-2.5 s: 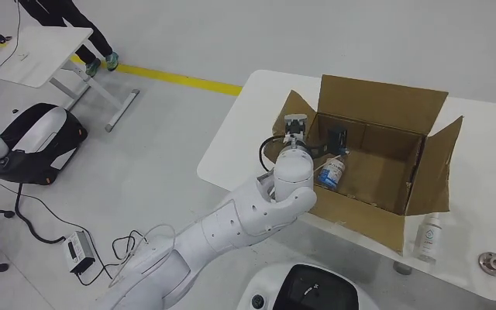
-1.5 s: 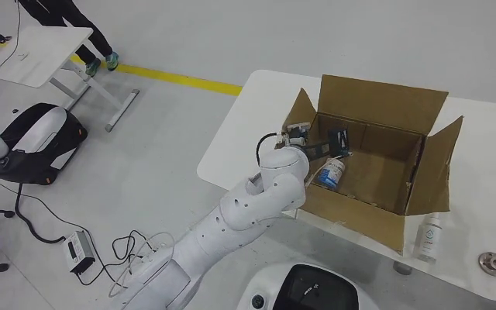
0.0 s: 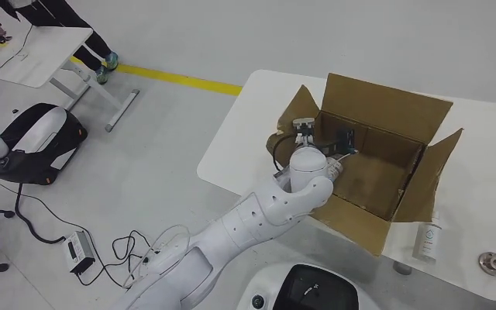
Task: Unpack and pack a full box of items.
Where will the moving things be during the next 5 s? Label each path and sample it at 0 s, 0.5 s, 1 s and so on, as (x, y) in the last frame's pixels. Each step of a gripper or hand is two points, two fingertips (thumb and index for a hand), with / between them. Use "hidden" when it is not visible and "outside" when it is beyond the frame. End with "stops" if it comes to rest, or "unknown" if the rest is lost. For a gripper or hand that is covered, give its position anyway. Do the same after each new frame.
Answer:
clear bottle with blue label: (330, 171) (330, 170) (330, 168) (329, 168) (329, 168) (329, 168) (328, 167) (327, 167) (320, 170) stops
human hand: (5, 33)/(2, 36) (16, 47)/(17, 52) (19, 50)/(18, 54) (14, 10)/(11, 15) (14, 29)/(11, 33) (14, 48)/(12, 52) (15, 33)/(12, 37) (16, 17)/(12, 22) outside outside outside
robot's left gripper: (304, 116)/(306, 157) (302, 134)/(303, 135) (306, 127)/(306, 127) (304, 115)/(309, 130) (295, 95)/(317, 148) (292, 93)/(316, 147) (292, 93)/(316, 147) (292, 93)/(316, 147) (292, 93)/(316, 147) (307, 108)/(315, 159) (313, 125)/(313, 173)
robot's right gripper: outside outside outside outside (441, 171)/(485, 180) (430, 169)/(472, 177) (407, 168)/(446, 178) (439, 167)/(440, 167) (453, 171)/(454, 172) (456, 165)/(457, 165) (456, 165)/(457, 165)

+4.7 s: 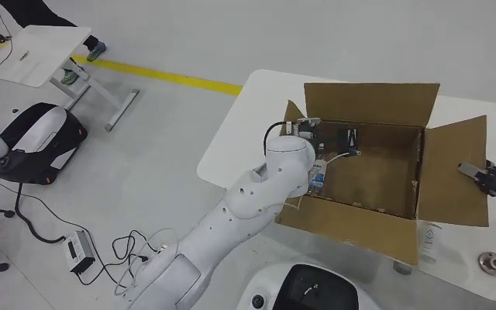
robot's left gripper: (311, 115)/(312, 164) (309, 127)/(308, 173) (302, 136)/(302, 157) (300, 148)/(300, 148) (299, 142)/(299, 143) (302, 121)/(302, 121) (288, 105)/(288, 106) (260, 96)/(261, 96) (233, 87)/(254, 105) (222, 80)/(264, 116) (237, 84)/(276, 121)
robot's right gripper: (457, 165)/(458, 165) (457, 164)/(458, 164) (460, 165)/(460, 165) (463, 163)/(463, 163) (465, 161)/(465, 161) (462, 162)/(462, 162) (461, 164)/(461, 164) (463, 164)/(463, 164) (461, 165)/(462, 165) (456, 158)/(481, 170) outside

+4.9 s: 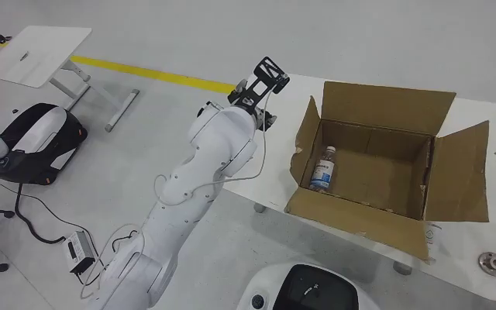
small white spray bottle: (429, 237) (429, 237) (429, 237) (429, 237) (429, 237) (429, 237) (432, 237) (460, 225) (488, 210) (485, 184) (471, 170)
robot's right gripper: (494, 151)/outside outside (486, 219)/outside (441, 228)/outside (421, 230)/(468, 240) (419, 232)/(454, 239) (426, 233)/(449, 238) (443, 220)/(462, 225) outside (470, 162)/outside (463, 163)/(489, 162)

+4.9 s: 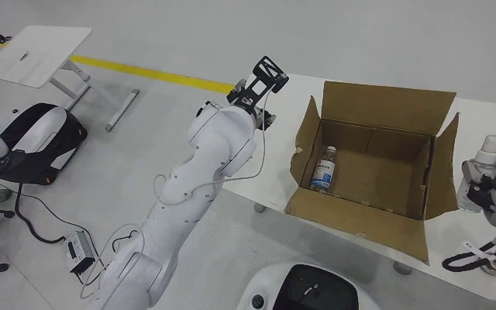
small white spray bottle: (478, 175) (443, 148) (415, 162) (393, 170) (375, 174) (358, 178) stops
robot's right gripper: (464, 164)/(490, 163) (429, 140)/(454, 134) (403, 150)/(424, 147) (386, 163)/(403, 161) (367, 168)/(417, 162) (381, 141)/(439, 129) outside outside outside outside (489, 264)/outside

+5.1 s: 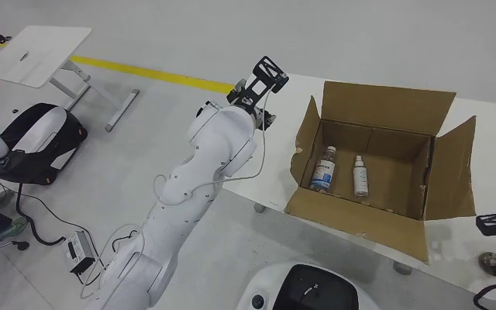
round metal flange: (490, 263) (490, 263) (489, 263) (489, 250) (489, 215) (490, 181) (451, 162) (402, 166) (384, 175) (378, 182) (378, 183)
robot's right gripper: (487, 265)/outside (481, 266)/outside (481, 265)/outside (484, 261)/outside outside outside (440, 170)/(455, 164) (392, 167)/(402, 163) (380, 175)/(389, 172) (364, 182)/(401, 166) (375, 146)/(430, 125)

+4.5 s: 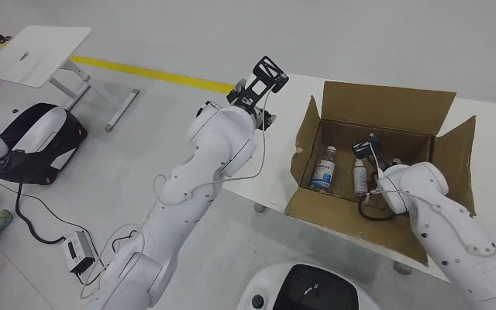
robot's left gripper: (237, 84)/(276, 121) (237, 84)/(276, 121) (237, 84)/(276, 121) (237, 84)/(276, 121) (237, 84)/(276, 121) (236, 85)/(276, 122) (262, 104)/(282, 129) (294, 137)/(294, 137) (302, 139)/(302, 140) (320, 149)/(320, 150) (335, 161)/(335, 161)
robot's right gripper: (364, 182)/(401, 166) (375, 146)/(430, 125) outside outside outside (457, 156)/(458, 156) (427, 167)/(428, 167) (415, 170)/(415, 170) (425, 165)/(425, 165) (425, 173)/(426, 173) (417, 173)/(418, 173)

